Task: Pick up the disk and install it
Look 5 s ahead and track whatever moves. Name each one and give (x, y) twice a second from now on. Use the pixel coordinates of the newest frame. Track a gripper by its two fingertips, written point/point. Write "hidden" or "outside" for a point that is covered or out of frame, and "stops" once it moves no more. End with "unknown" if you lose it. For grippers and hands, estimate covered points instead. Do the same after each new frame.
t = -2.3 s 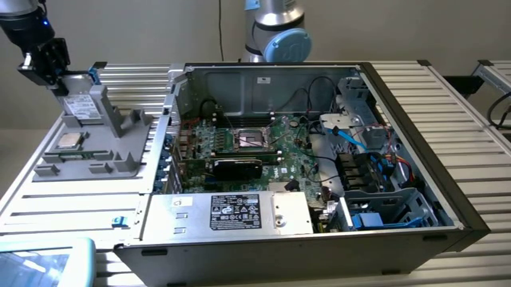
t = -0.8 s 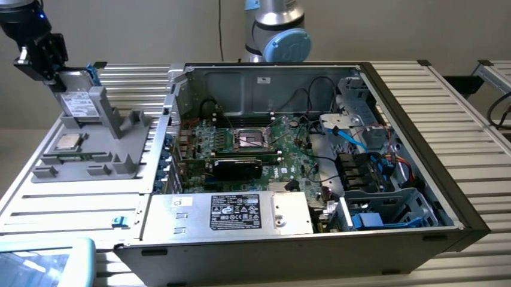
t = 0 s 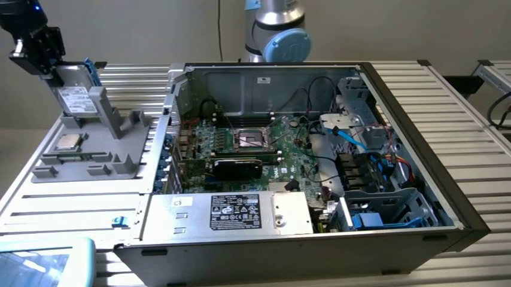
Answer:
hard disk in blue caddy: (77, 90) (74, 83) (71, 76) (68, 68) (65, 61) (65, 56) (67, 51) (69, 47) (71, 43) (74, 39) (79, 35)
gripper: (67, 84)/(61, 91) (62, 76)/(56, 83) (57, 67)/(51, 74) (52, 59)/(46, 66) (51, 53)/(44, 59) (53, 49)/(46, 55) (55, 45)/(48, 51) (57, 40)/(50, 47) (59, 35)/(52, 42) (60, 31)/(54, 38) (65, 27)/(59, 34)

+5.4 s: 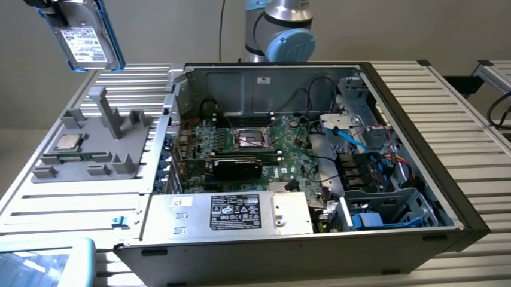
hard disk in blue caddy: (82, 33) (82, 30) (83, 27) (83, 25) (87, 22) (92, 20) (96, 19) (100, 21) (106, 22) (115, 23) (127, 24)
gripper: (69, 24)/(63, 31) (70, 21)/(64, 27) (67, 18)/(61, 24) (67, 13)/(60, 19) (71, 9)/(64, 16) (75, 5)/(68, 12) (79, 3)/(72, 10) (80, 4)/(73, 11) (87, 5)/(79, 12) (96, 5)/(89, 12) (107, 6)/(101, 13)

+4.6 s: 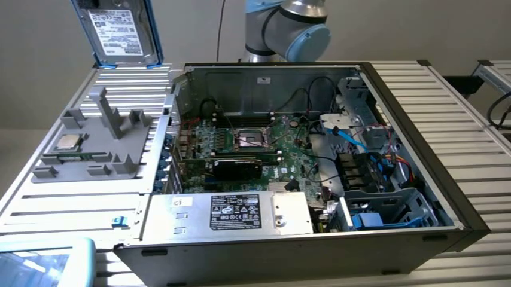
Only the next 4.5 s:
hard disk in blue caddy: (117, 23) (129, 25) (141, 26) (153, 28) (165, 29) (179, 30) (192, 31) (201, 32) (211, 33) (225, 34)
gripper: (98, 5)/(92, 12) (110, 6)/(103, 13) (122, 7)/(116, 14) (134, 8)/(129, 16) (147, 9)/(142, 17) (161, 9)/(158, 17) (174, 9)/(171, 17) (182, 9)/(179, 17) (192, 10)/(189, 18) (205, 9)/(203, 18)

